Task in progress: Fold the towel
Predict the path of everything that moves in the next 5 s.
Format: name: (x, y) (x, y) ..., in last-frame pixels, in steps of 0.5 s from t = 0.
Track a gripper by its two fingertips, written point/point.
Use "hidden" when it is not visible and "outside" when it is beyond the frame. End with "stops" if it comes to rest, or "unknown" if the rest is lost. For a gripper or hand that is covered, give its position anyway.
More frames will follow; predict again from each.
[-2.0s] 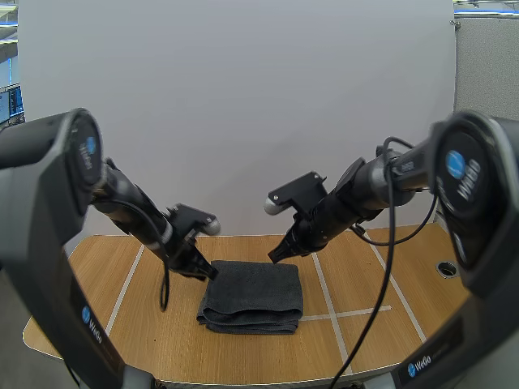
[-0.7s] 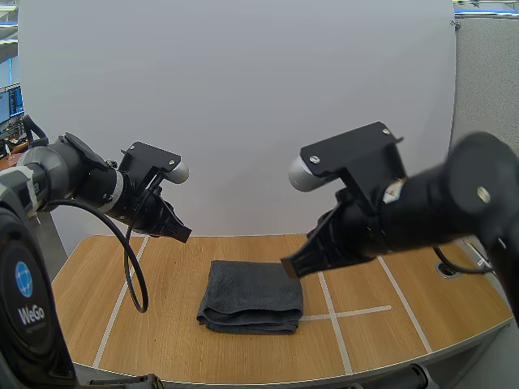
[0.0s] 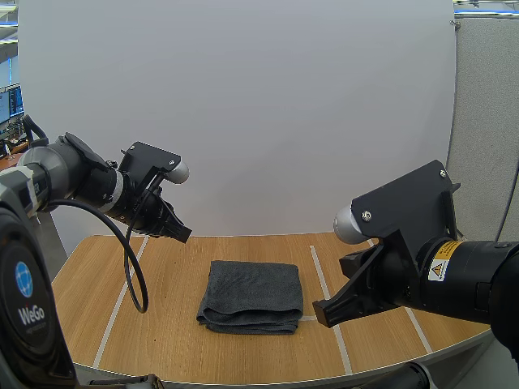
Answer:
robot's left gripper: (180, 226)/(180, 226) (180, 226)/(180, 226) (188, 233)/(188, 233) (209, 268)/(209, 268) (210, 297)/(210, 297) (209, 309)/(209, 309) (214, 311)/(214, 311) (204, 245)/(204, 245) (208, 243)/(208, 243) (222, 257)/(222, 257) (220, 272)/(220, 272)
robot's right gripper: (344, 266)/(344, 266) (320, 264)/(320, 264) (300, 271)/(300, 271) (297, 279)/(297, 279) (293, 293)/(293, 293) (290, 315)/(290, 315) (289, 316)/(289, 316) (287, 257)/(287, 257) (297, 255)/(297, 255) (294, 264)/(294, 264) (292, 281)/(292, 281)

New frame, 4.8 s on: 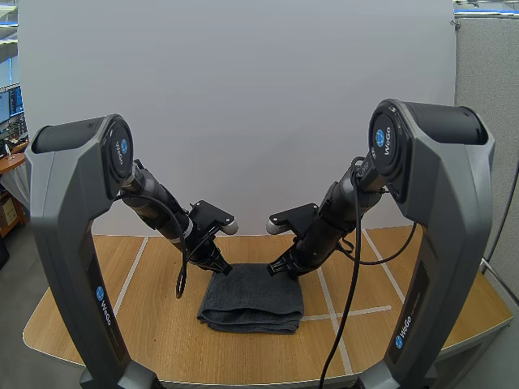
robot's left gripper: (220, 267)/(220, 267) (220, 267)/(220, 267) (197, 233)/(197, 233) (185, 266)/(206, 271) (203, 291)/(221, 289) (220, 291)/(237, 286) stops
robot's right gripper: (293, 275)/(293, 275) (290, 271)/(290, 271) (299, 235)/(299, 235) (308, 230)/(308, 230) (314, 229)/(314, 229) (315, 229)/(315, 229) (318, 269)/(318, 269) (322, 289)/(322, 289) (322, 296)/(322, 296) (308, 298)/(308, 298) (290, 299)/(290, 299)

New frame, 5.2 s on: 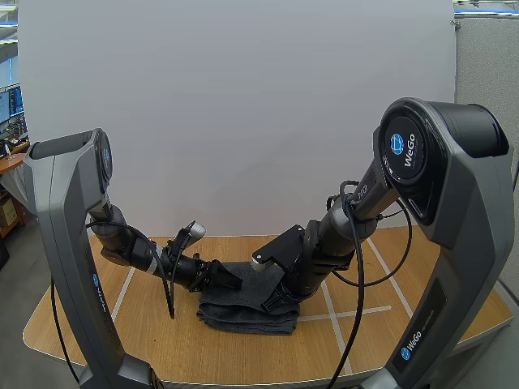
dark gray towel: (251, 297) (231, 288) (211, 279) (191, 269) (124, 246) (104, 247) (102, 250) (101, 253) stops
robot's left gripper: (223, 290)/(239, 286) (233, 292)/(249, 289) (235, 296)/(239, 296) (180, 255)/(184, 255) (116, 233)/(121, 234) (92, 236)/(96, 238) (89, 244)/(93, 245) (89, 247)/(96, 249) (82, 238)/(99, 243) (46, 161)/(67, 168) (68, 115)/(69, 115)
robot's right gripper: (289, 299)/(289, 299) (289, 299)/(289, 299) (288, 290)/(288, 290) (313, 268)/(313, 268) (336, 267)/(336, 267) (336, 265)/(336, 265) (336, 265)/(336, 265) (336, 265)/(336, 265) (336, 265)/(336, 265) (336, 265)/(336, 265) (362, 209)/(362, 209)

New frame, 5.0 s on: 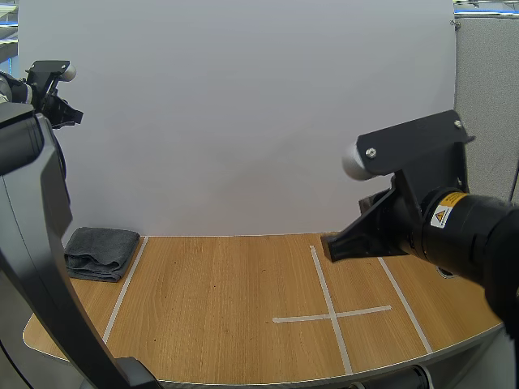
robot's left gripper: (68, 115)/(69, 115) (84, 107)/(84, 107) (116, 94)/(116, 94) (171, 170)/(172, 170) (146, 181)/(146, 181) (137, 229)/(137, 229) (146, 259)/(146, 259) (153, 285)/(153, 285) (153, 285)/(153, 285) (151, 281)/(151, 281) (151, 281)/(151, 281)
robot's right gripper: (362, 209)/(362, 209) (354, 230)/(354, 230) (332, 256)/(332, 256) (332, 256)/(332, 256) (332, 256)/(332, 256) (332, 256)/(332, 256) (332, 256)/(332, 256) (332, 256)/(332, 256) (334, 256)/(334, 256) (359, 260)/(359, 260) (358, 268)/(358, 268)

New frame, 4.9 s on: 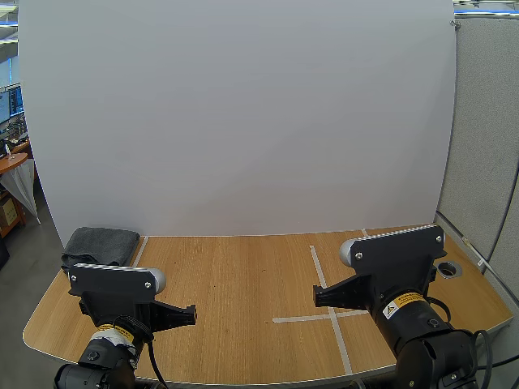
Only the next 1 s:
robot's right gripper: (359, 262)/(359, 262) (354, 291)/(354, 291) (353, 297)/(353, 297)

